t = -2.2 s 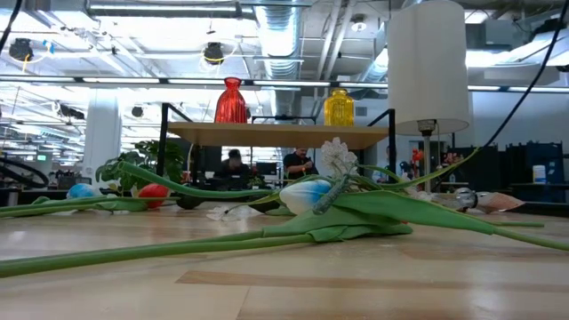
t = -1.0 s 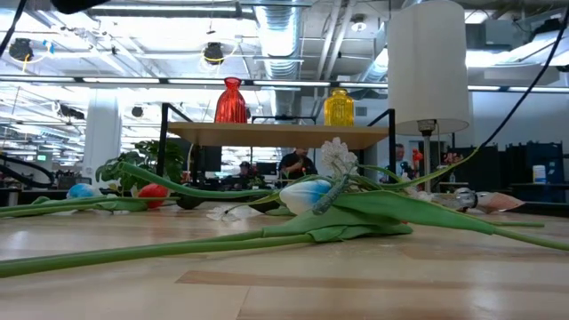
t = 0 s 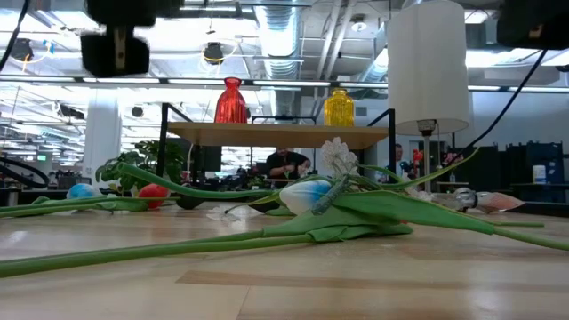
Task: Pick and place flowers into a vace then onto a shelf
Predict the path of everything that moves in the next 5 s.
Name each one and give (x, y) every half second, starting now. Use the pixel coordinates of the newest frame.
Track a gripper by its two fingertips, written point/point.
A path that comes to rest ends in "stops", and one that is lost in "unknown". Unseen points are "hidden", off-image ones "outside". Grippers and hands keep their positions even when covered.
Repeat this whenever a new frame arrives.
yellow tulip: (247, 190) (247, 190) (247, 191) (246, 191) (245, 192) (244, 192) (248, 191) (259, 186) (231, 166) (176, 106) (173, 4)
white blossom sprig: (324, 187) (324, 187) (324, 187) (324, 187) (323, 187) (323, 187) (324, 187) (326, 186) (327, 188) (332, 196) (334, 200)
robot's left gripper: (181, 15)/(182, 6) (225, 131)/(232, 120) (232, 164)/(240, 154) (232, 167)/(249, 145) (218, 176)/(242, 146) (239, 198)/(268, 164) (238, 220)/(268, 192) (266, 199)/(275, 189) (280, 172)/(280, 172) (207, 109)/(207, 109) outside
robot's right gripper: (499, 52)/(499, 52) (544, 22)/(544, 22) outside outside outside (539, 8)/(539, 8) (543, 2)/(543, 2) stops

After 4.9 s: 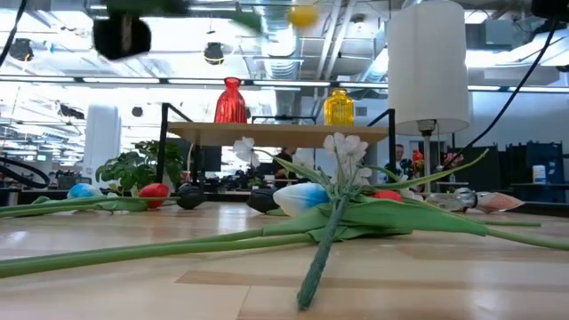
yellow tulip: (173, 4) hidden hidden (232, 7) (237, 25) (238, 37) (232, 47) (230, 53) (229, 58) (224, 59) (223, 61)
robot's left gripper: (187, 10)/(187, 10) outside outside outside (243, 28)/(243, 28) (244, 39)/(244, 39) (237, 47)/(237, 47) (235, 53)/(235, 53) (233, 55)/(237, 52) (227, 62)/(237, 57) (213, 70)/(227, 66)
robot's right gripper: (539, 2)/(539, 2) (538, 3)/(538, 3) outside (477, 13)/(477, 13) (458, 19)/(458, 19) (459, 19)/(459, 19) (461, 18)/(461, 18) (461, 18)/(461, 18) (461, 18)/(461, 18) (465, 17)/(465, 17) (468, 19)/(468, 19)

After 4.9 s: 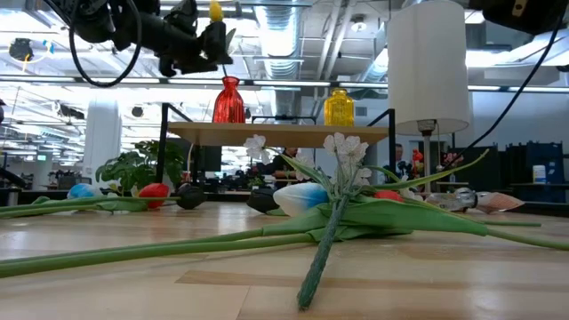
robot's left gripper: (218, 67)/(232, 62) (196, 55)/(210, 48) (198, 17)/outside (144, 78)/(153, 64) (94, 119)/(102, 116) (95, 151)/(104, 150) (86, 179)/(107, 178) (97, 185)/(116, 184) (77, 206)/(91, 205) (85, 207)/(95, 207) (88, 208)/(89, 207)
robot's right gripper: (466, 19)/(466, 19) (473, 23)/(473, 23) (478, 23)/(478, 23) (502, 19)/(502, 19) (537, 16)/(537, 16) (540, 23)/(540, 23) (537, 21)/(537, 21) (526, 21)/(526, 21) (526, 21)/(526, 21) (519, 21)/(519, 21) (517, 21)/(517, 21)

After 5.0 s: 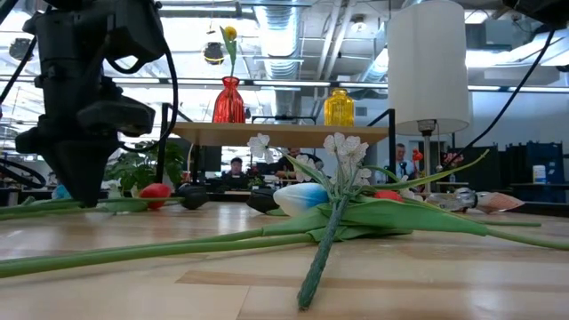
black tulip: (122, 201) (137, 164) (196, 36) hidden hidden (222, 7) (220, 17) (219, 31) (221, 43) (224, 52) (227, 59)
blue and white tulip: (40, 201) (59, 203) stops
robot's left gripper: (88, 208)/(89, 207) (105, 169)/(105, 169) (144, 62)/(144, 62) outside outside outside (217, 7)/(218, 7) (219, 29)/(219, 29) (223, 44)/(223, 44) (224, 52)/(224, 52) (225, 53)/(231, 52)

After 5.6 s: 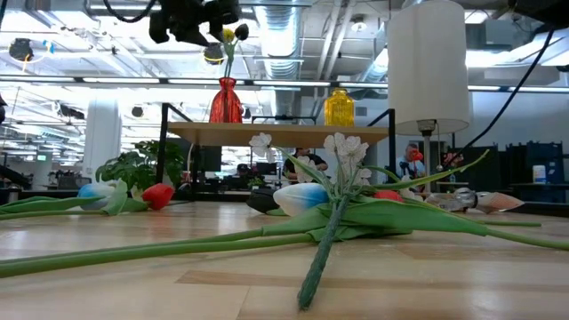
red tulip: (93, 207) (93, 207) (93, 207) (93, 207) (93, 207) (93, 207) (93, 207) (93, 207) (99, 201) (126, 166) (153, 131)
robot's left gripper: (210, 44)/(223, 41) (197, 28)/(209, 21) outside (56, 97)/(70, 90) (77, 139)/(92, 135) (88, 182)/(111, 182) (88, 191)/(109, 194) (71, 207)/(92, 211) (81, 219)/(94, 222) (76, 221)/(76, 221) (116, 153)/(116, 153)
robot's right gripper: (516, 22)/(516, 22) (532, 15)/(532, 15) (532, 15)/(532, 15) (531, 16)/(531, 16) (531, 16)/(531, 16) (535, 34)/(535, 34) (533, 33)/(533, 33) (535, 31)/(535, 31) (533, 31)/(533, 31) stops

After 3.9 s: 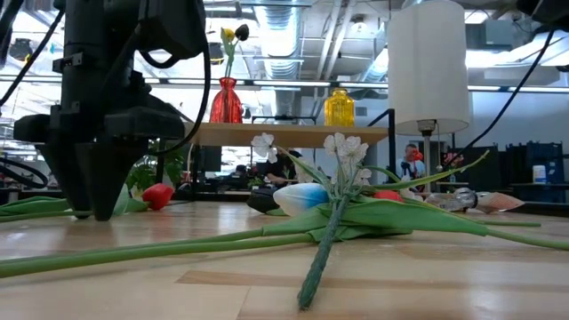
red tulip: (93, 208) (120, 173) (147, 138) hidden hidden hidden hidden (227, 5) (222, 14) (220, 28) (220, 39)
robot's left gripper: (77, 219)/(93, 222) (84, 222)/(85, 222) (102, 175)/(102, 175) outside outside outside outside outside (221, 14)/(221, 14) (221, 26)/(221, 26) (224, 42)/(224, 42)
robot's right gripper: (533, 31)/(533, 31) (532, 31)/(532, 31) (529, 30)/(529, 30) (533, 30)/(533, 30) (534, 31)/(534, 31) (535, 24)/(535, 24) (534, 23)/(534, 23) (524, 27)/(524, 27) (520, 29)/(520, 29) (515, 30)/(515, 30) (519, 28)/(519, 28)

